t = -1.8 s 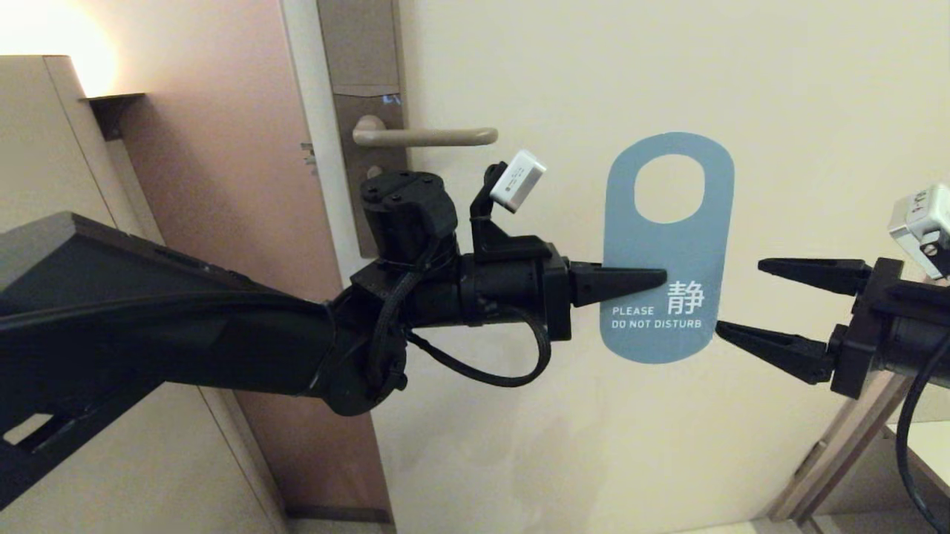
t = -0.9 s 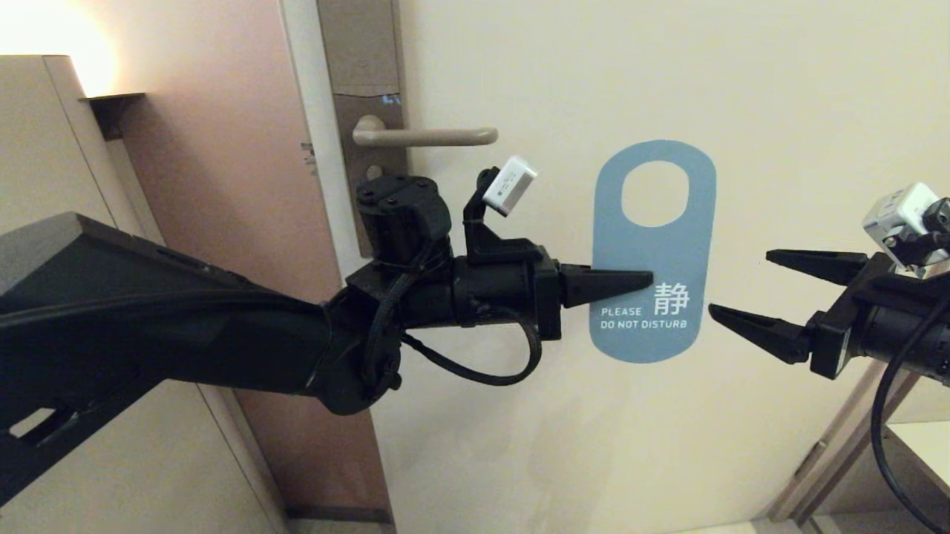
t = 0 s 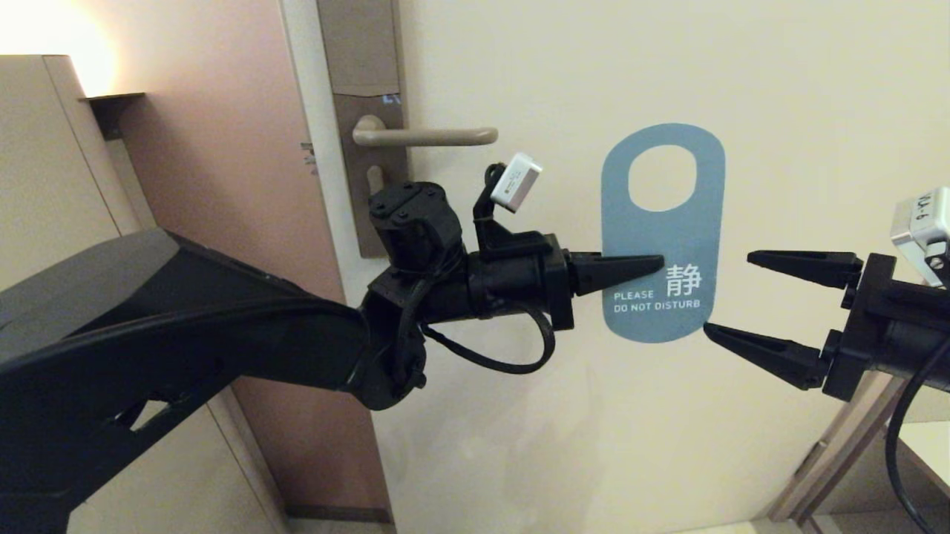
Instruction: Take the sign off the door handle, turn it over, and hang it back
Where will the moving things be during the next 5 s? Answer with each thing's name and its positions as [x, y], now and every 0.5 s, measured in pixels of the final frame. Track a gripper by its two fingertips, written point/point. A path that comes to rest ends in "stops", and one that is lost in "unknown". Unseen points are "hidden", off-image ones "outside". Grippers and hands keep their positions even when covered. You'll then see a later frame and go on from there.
blue do-not-disturb sign: [662, 233] [701, 249] [704, 248] [716, 252] [720, 267] [727, 264] [733, 261] [753, 261] [754, 262] [750, 264] [741, 272]
robot's left gripper: [652, 273]/[654, 273] [687, 290]/[688, 291] [692, 289]/[693, 291] [703, 295]/[705, 296] [703, 310]/[705, 312] [705, 312]/[706, 314] [717, 309]/[718, 310] [747, 314]/[749, 316] [750, 321]/[752, 323] [753, 322]/[754, 323] [748, 316]/[762, 334]
robot's right gripper: [706, 324]/[749, 254] [699, 337]/[740, 261] [700, 346]/[737, 266] [700, 351]/[733, 267] [703, 364]/[735, 279] [711, 347]/[731, 295] [723, 323]/[723, 321] [732, 322]/[732, 321] [735, 323]/[735, 321] [727, 330]/[728, 328] [725, 332]/[725, 330]

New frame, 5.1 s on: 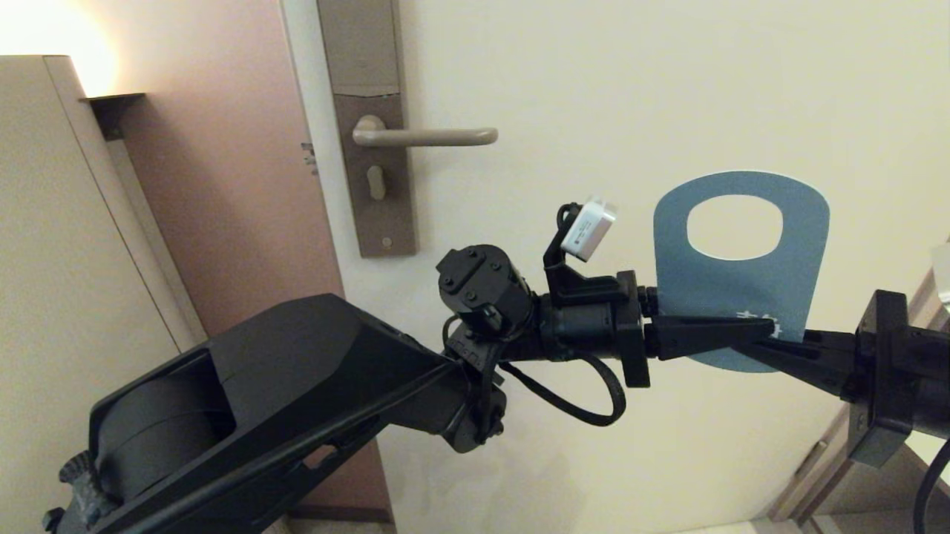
blue do-not-disturb sign: [739, 273] [732, 277] [741, 266] [757, 262] [776, 265] [796, 267] [805, 275] [821, 280] [839, 297] [852, 301] [859, 306]
robot's left gripper: [744, 312]/[763, 336] [728, 302]/[765, 348] [669, 290]/[702, 332] [618, 275]/[647, 312] [594, 266]/[611, 292] [581, 281]/[581, 282] [547, 303]/[547, 305] [456, 318]/[456, 320] [329, 329]/[330, 330] [256, 362]/[257, 363] [179, 417]/[181, 418]
robot's right gripper: [725, 332]/[726, 330] [722, 334]/[722, 333] [725, 327]/[725, 325] [748, 311]/[749, 309] [771, 308]/[772, 307] [780, 322]/[781, 321] [790, 327]/[791, 325] [806, 332]/[807, 330] [822, 351]/[823, 349] [836, 353]/[837, 352] [840, 357]/[841, 355]

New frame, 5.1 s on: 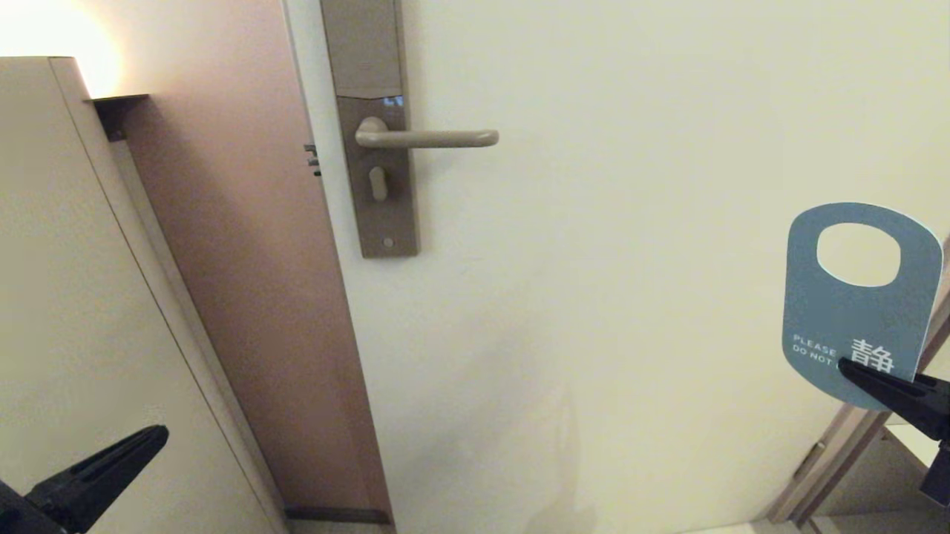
blue do-not-disturb sign: [861, 307] [869, 313] [876, 310] [880, 318] [898, 322] [915, 315] [892, 282] [849, 235] [827, 192] [782, 169] [702, 151]
robot's left gripper: [164, 440]/[166, 441] [112, 516]/[114, 516] outside outside stops
robot's right gripper: [842, 359]/[843, 358] [849, 365]/[851, 364] [857, 364]/[859, 362] [859, 371]/[861, 370] [876, 376]/[878, 375] [896, 371]/[898, 370] [880, 327]/[882, 326] [832, 282]/[833, 281] [809, 247]/[810, 247] [768, 229]/[769, 228] [686, 213]/[688, 212]

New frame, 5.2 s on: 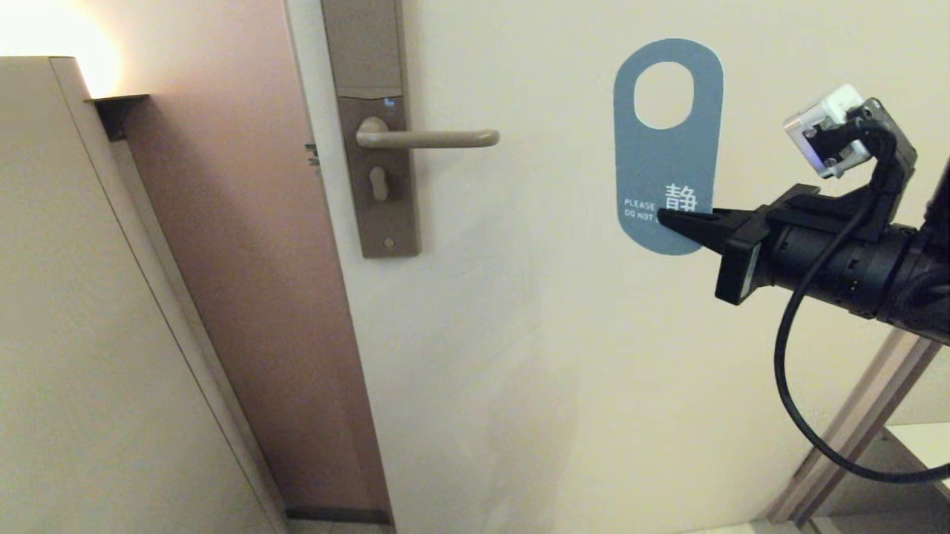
blue do-not-disturb sign: [667, 147] [616, 133] [576, 147] [553, 158] [542, 167] [531, 173] [520, 171] [503, 176] [486, 180] [471, 180] [457, 168]
robot's right gripper: [661, 210]/[662, 209] [618, 191]/[619, 190] [580, 202]/[582, 201] [560, 206]/[561, 205] [552, 221]/[553, 220] [543, 215]/[545, 214] [535, 215]/[536, 214] [521, 220]/[522, 219] [499, 226]/[500, 225] [487, 232]/[488, 231] [480, 209]/[482, 208]

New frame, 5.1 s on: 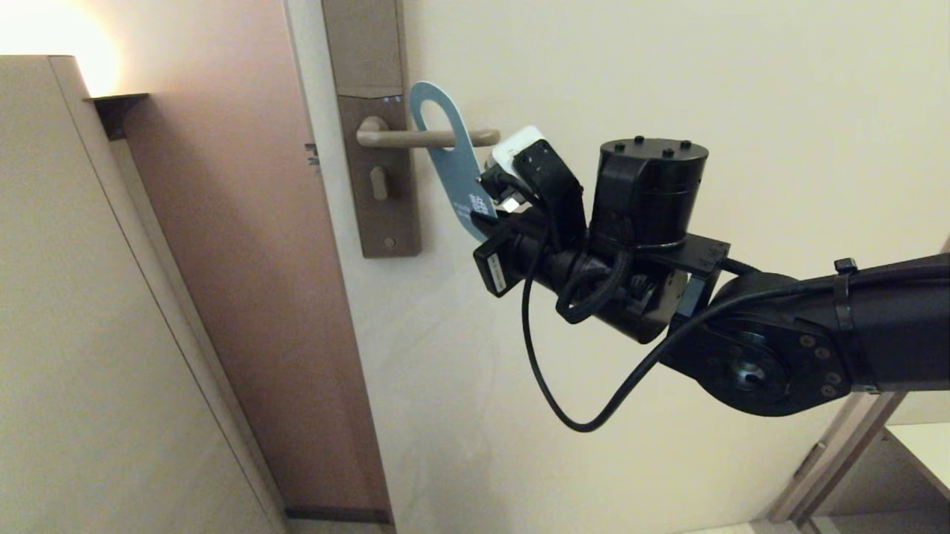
blue do-not-disturb sign: [453, 165] [453, 177] [459, 187] [469, 195] [477, 199] stops
robot's right gripper: [475, 210]/[477, 209] [475, 218]/[477, 217] [462, 234]/[476, 224] [442, 246]/[493, 211] [437, 248]/[502, 203] [440, 248]/[513, 202] [453, 240]/[531, 192] [475, 231]/[555, 184] [498, 215]/[543, 189] [520, 203]/[522, 202] [505, 196]/[507, 195]

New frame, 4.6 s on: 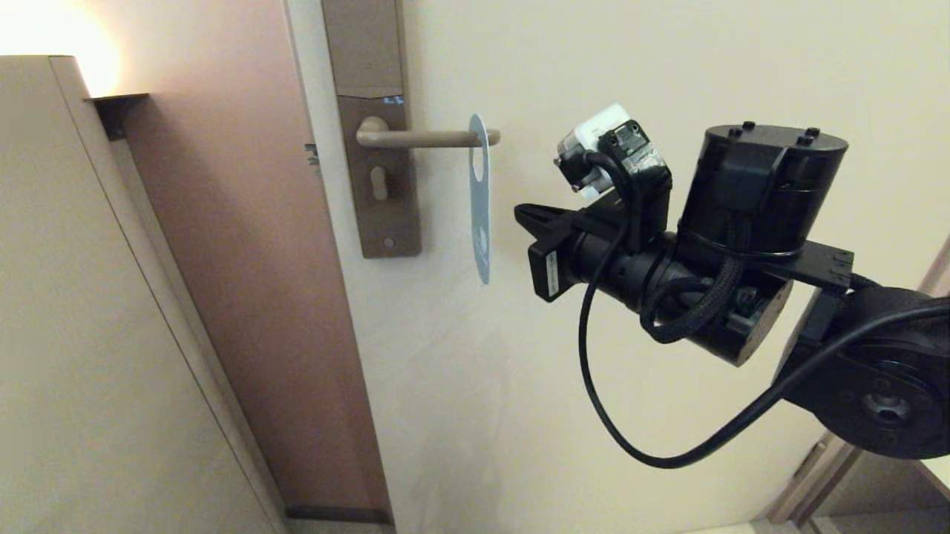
blue do-not-disturb sign: [479, 199] [475, 199] [477, 199] [478, 199] [459, 200] [440, 200] [422, 199] [411, 197] [401, 198] [391, 199] [386, 200]
robot's right gripper: [518, 205]/[520, 204] [504, 195]/[505, 194] [492, 195]/[493, 194] [477, 187]/[478, 186] [460, 185]/[462, 184] [444, 186]/[446, 185] [427, 189]/[429, 188] [415, 188]/[417, 187] [407, 187]/[408, 186] [398, 186]/[400, 185] [393, 188]/[395, 187]

